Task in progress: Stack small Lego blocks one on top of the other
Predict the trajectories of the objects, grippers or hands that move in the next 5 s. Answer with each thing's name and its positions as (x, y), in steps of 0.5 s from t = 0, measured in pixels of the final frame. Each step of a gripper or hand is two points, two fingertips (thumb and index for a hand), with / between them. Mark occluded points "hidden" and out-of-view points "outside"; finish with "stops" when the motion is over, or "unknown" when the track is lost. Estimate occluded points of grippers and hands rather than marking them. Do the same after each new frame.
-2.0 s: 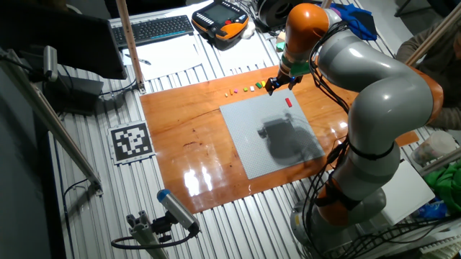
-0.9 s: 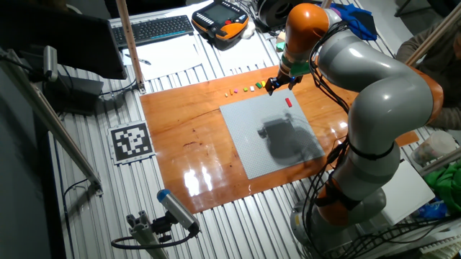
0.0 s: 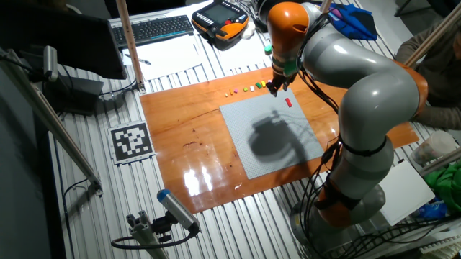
gripper: (274, 95)/(283, 90) (277, 94)/(280, 93) (279, 93)/(279, 93) (279, 93)/(279, 93) (279, 93)/(279, 93) (278, 93)/(278, 93) (279, 93)/(279, 93) (276, 91)/(278, 90) (276, 85)/(277, 84) stops

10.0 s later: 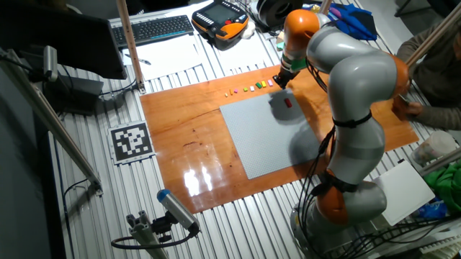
blue Lego brick: (282, 86) (283, 87) (286, 96) (288, 103) stops
gripper: (280, 87)/(283, 86) (280, 87)/(283, 86) (285, 96)/(287, 95) (287, 103)/(290, 102) stops

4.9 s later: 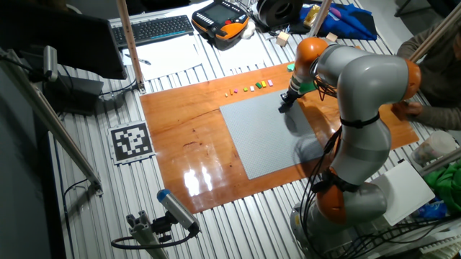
human hand on the left: outside outside outside outside outside outside outside outside outside (168, 3)/(165, 9) (176, 11)/(175, 21)
gripper: (287, 104)/(290, 104) (287, 105)/(290, 104) (287, 105)/(290, 104) (287, 105)/(290, 104) (285, 104)/(291, 103) (287, 102)/(290, 101) (288, 103)/(288, 103) (288, 103)/(288, 103) (287, 96)/(287, 96) (286, 92)/(286, 92) (284, 92)/(284, 92)

